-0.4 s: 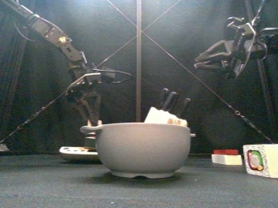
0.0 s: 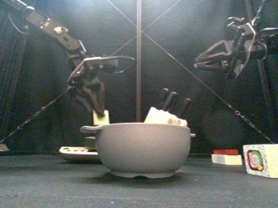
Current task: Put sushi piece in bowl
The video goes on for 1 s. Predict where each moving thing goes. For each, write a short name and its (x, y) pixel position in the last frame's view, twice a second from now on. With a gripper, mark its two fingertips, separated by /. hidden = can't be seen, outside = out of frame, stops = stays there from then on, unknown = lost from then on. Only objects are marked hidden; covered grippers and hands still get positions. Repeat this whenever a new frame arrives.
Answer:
white sushi block with green center: (101, 119) (113, 104) (122, 111)
left gripper: (101, 117)/(99, 117) (112, 100)/(107, 102) (121, 109)/(114, 109)

